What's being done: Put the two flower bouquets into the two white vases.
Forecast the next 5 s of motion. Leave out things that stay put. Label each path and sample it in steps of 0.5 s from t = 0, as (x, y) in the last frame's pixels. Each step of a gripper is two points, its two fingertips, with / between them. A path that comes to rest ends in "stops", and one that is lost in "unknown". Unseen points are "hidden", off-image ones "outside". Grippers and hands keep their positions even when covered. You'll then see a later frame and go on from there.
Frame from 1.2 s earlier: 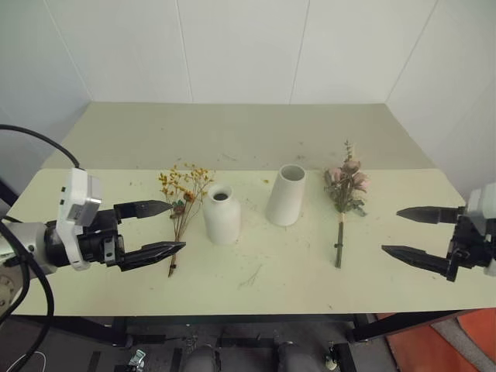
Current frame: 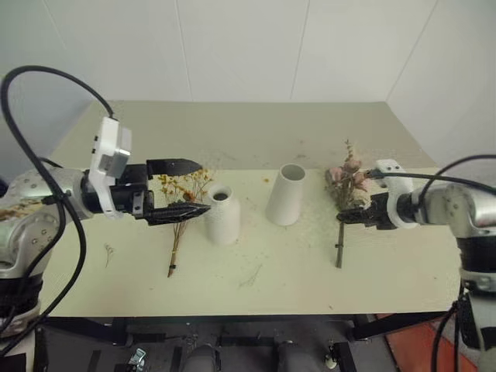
pink rose bouquet: (345, 197) (343, 189) (341, 179) (338, 118) (323, 48) (309, 76) (292, 111) (284, 125) (286, 125) (290, 126) (293, 126)
yellow dried flower bouquet: (181, 209) (179, 210) (177, 211) (176, 211) (176, 211) (176, 211) (176, 211) (176, 211) (177, 210) (172, 186) (155, 129)
left gripper: (203, 167)/(211, 207) (206, 168)/(213, 207) (205, 169)/(212, 209) (201, 168)/(210, 205) (194, 166)/(207, 199) (189, 165)/(203, 198) (185, 164)/(199, 197) (169, 192)/(182, 211) (172, 227)/(177, 233) (177, 216)/(182, 222) (166, 169)/(171, 173)
right gripper: (343, 212)/(336, 218) (344, 208)/(337, 215) (344, 197)/(339, 204) (333, 148)/(326, 152) (308, 95)/(298, 97) (310, 114)/(294, 121) (315, 138)/(291, 151) (326, 160)/(308, 186) (325, 176)/(319, 212) (321, 185)/(317, 223) (321, 187)/(318, 225)

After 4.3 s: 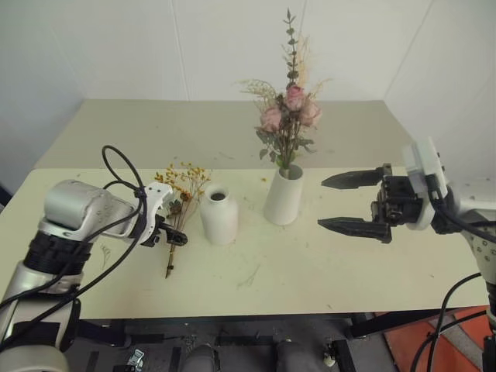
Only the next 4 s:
yellow dried flower bouquet: (179, 209) (162, 152) (144, 94) (160, 54) (200, 70) (219, 93) (225, 116) (227, 155) (228, 164)
left gripper: (181, 235)/(186, 241) (171, 188)/(175, 192) (160, 141)/(165, 143) (179, 108)/(182, 110) (210, 127)/(214, 131) (224, 147)/(228, 150) (226, 164)/(230, 166) (200, 174)/(213, 193) (163, 191)/(178, 221)
right gripper: (321, 184)/(317, 222) (321, 186)/(318, 224) (321, 189)/(319, 227) (322, 190)/(319, 228) (323, 189)/(319, 227) (323, 189)/(319, 227) (323, 191)/(318, 229) (322, 191)/(318, 229) (326, 194)/(321, 231)

